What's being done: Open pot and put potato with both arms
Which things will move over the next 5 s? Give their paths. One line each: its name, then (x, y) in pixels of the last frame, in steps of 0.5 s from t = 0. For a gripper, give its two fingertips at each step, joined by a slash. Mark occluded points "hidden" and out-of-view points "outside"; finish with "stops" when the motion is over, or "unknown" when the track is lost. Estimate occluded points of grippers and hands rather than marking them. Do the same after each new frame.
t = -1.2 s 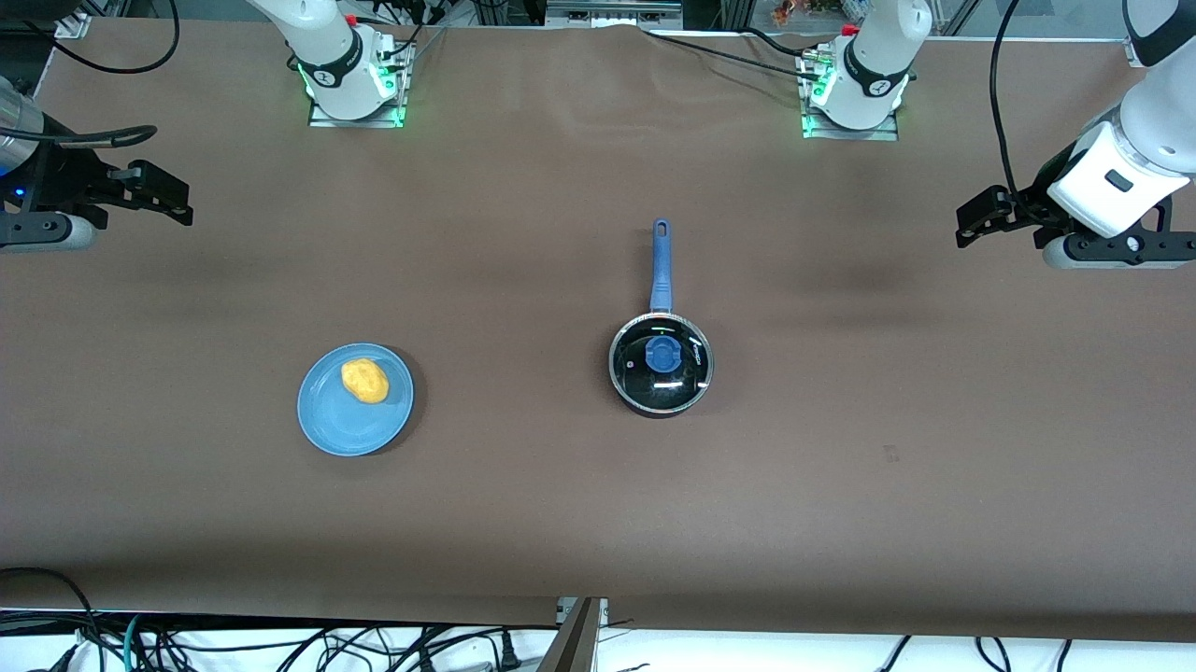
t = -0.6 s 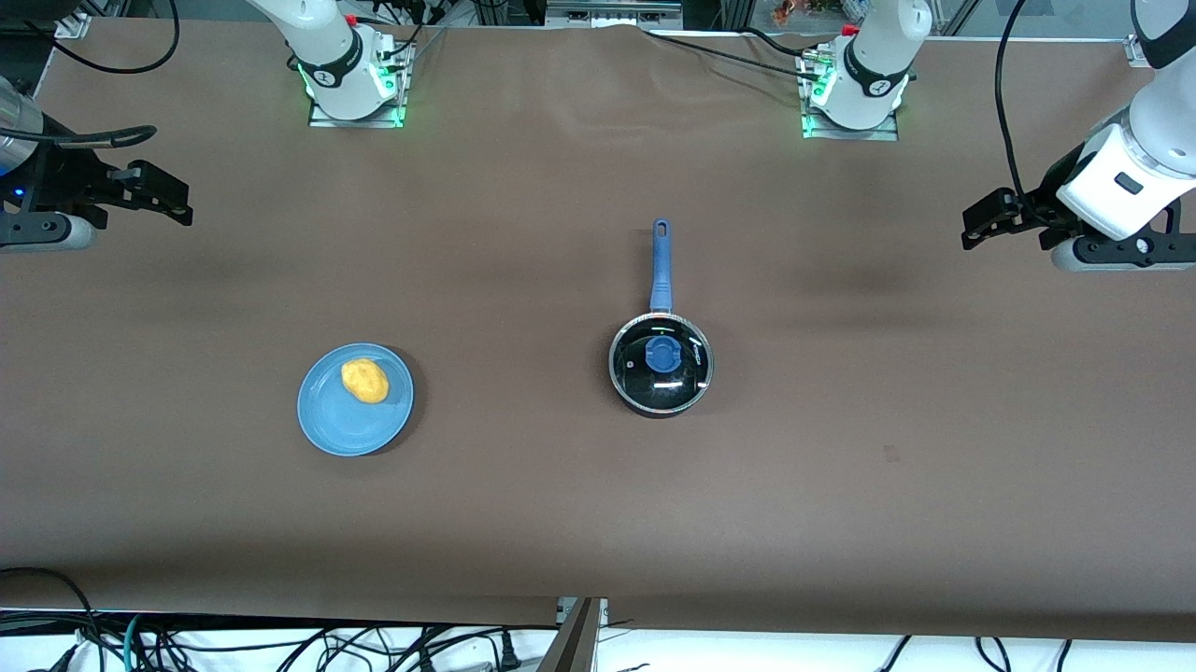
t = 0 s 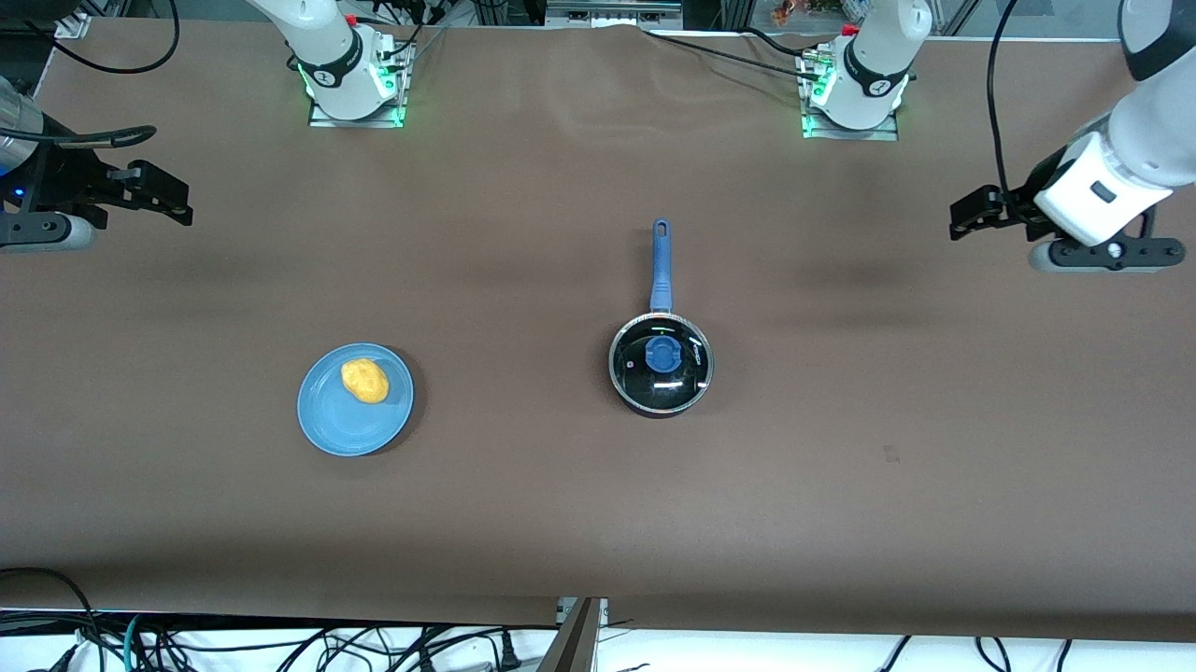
glass lid with blue knob: (660, 362) (660, 362) (660, 362) (660, 362) (660, 362) (658, 362) (690, 358) (812, 342) (907, 371) (891, 380) (886, 379)
yellow potato: (364, 381) (364, 381) (364, 381) (364, 381) (364, 381) (364, 381) (364, 381) (364, 381) (364, 381) (366, 387) (412, 378)
robot's left gripper: (954, 233)/(1023, 234) (869, 232)/(936, 242) (747, 288)/(809, 296) (645, 336)/(700, 342) (628, 340)/(681, 349) (638, 347)/(674, 354) (649, 335)/(685, 341) (805, 331)/(844, 335) (898, 359)/(932, 368) (875, 364)/(908, 376) (899, 344)/(952, 363)
robot's right gripper: (109, 222)/(187, 219) (109, 222)/(187, 219) (108, 222)/(186, 219) (117, 242)/(194, 239) (203, 308)/(270, 299) (273, 357)/(330, 343) (322, 389)/(371, 369) (340, 391)/(385, 367) (342, 396)/(382, 372) (349, 396)/(377, 378) (379, 386)/(411, 370)

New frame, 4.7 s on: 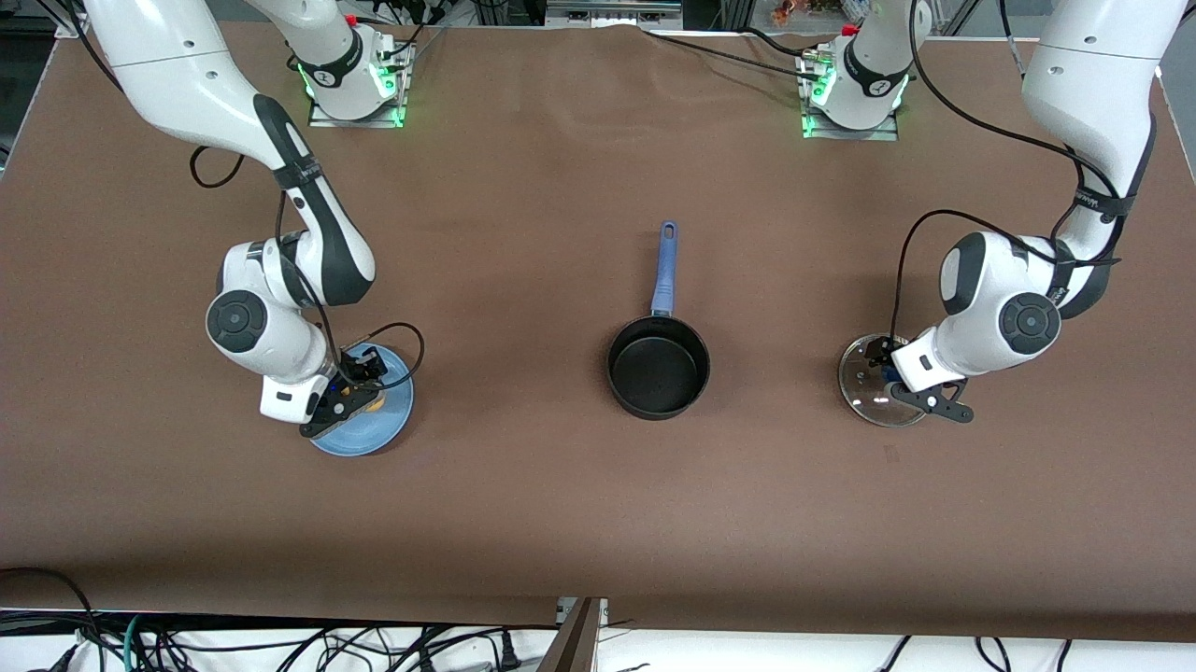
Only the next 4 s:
yellow potato: (366, 390) (439, 370) (576, 331) (631, 344) (651, 357) (655, 374) (649, 387) (644, 385) (641, 379)
robot's left gripper: (872, 362)/(914, 377) (919, 321)/(977, 341) (997, 264)/(1072, 285) (1008, 257)/(1084, 268) (1000, 241)/(1075, 249) (999, 240)/(1073, 248) (988, 236)/(1062, 245) (982, 232)/(1056, 241) (979, 230)/(1053, 239)
robot's right gripper: (346, 401)/(376, 384) (422, 369)/(457, 357) (566, 319)/(602, 322) (624, 337)/(657, 342) (637, 345)/(668, 350) (617, 340)/(667, 348) (516, 338)/(576, 336) (353, 331)/(421, 320) (221, 267)/(298, 262)

